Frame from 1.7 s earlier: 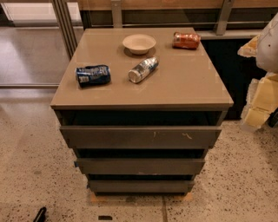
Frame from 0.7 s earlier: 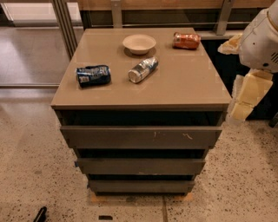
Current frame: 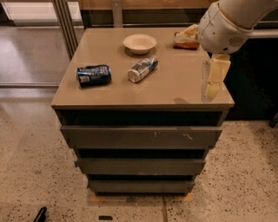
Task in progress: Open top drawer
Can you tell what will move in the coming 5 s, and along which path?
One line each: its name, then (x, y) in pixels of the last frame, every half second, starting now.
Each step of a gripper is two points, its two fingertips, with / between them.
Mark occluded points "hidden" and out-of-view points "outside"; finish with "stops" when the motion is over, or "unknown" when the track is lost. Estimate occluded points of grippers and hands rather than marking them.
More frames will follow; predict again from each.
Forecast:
robot gripper with yellow fingers: (175, 39)/(206, 100) (176, 48)/(199, 93) (177, 57)/(191, 87) (181, 69)/(185, 76) (184, 71)/(186, 76) (189, 85)/(190, 91) (190, 114)/(190, 120) (185, 140)/(185, 144) (180, 150)/(180, 153) (181, 156)/(181, 159) (180, 157)/(180, 160)

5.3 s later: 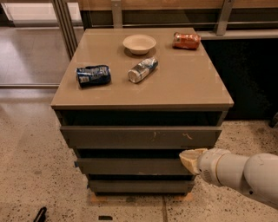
robot gripper with yellow fingers: (181, 153)/(180, 156) (173, 148)/(172, 150) (167, 140)/(165, 142) (167, 134)/(164, 136) (167, 131)/(165, 133) (168, 128)/(166, 131) (169, 130)/(167, 132) (171, 122)/(168, 124) (170, 120)/(167, 123) (168, 120)/(165, 122) (168, 116)/(164, 119)

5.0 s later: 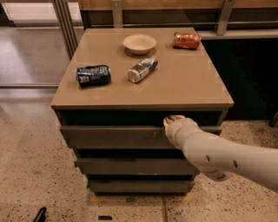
gray top drawer: (141, 133) (141, 133) (141, 133) (141, 133) (141, 134) (140, 135) (140, 135) (140, 136) (140, 137) (140, 139) (140, 142)
robot gripper with yellow fingers: (168, 116)/(164, 119) (169, 114)/(165, 117) (169, 114)/(165, 118) (169, 117)/(165, 120) (169, 118)/(165, 121) (169, 120)/(165, 123) (169, 121)/(165, 124) (169, 122)/(165, 125) (169, 123)/(166, 126) (170, 124)/(167, 127) (174, 128)/(171, 131)

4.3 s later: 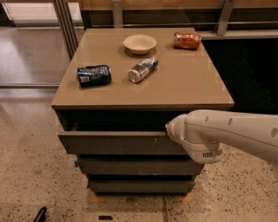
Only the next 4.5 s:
gray top drawer: (140, 137) (140, 141) (139, 145) (139, 148) (139, 150) (139, 152) (138, 154) (138, 157) stops
robot gripper with yellow fingers: (169, 123)/(166, 126) (172, 127)/(170, 130) (176, 130)/(173, 134) (177, 134)/(175, 137) (175, 138)/(173, 141) (173, 141)/(170, 145) (173, 146)/(171, 149) (174, 150)/(171, 153) (179, 147)/(176, 151) (200, 134)/(178, 143)

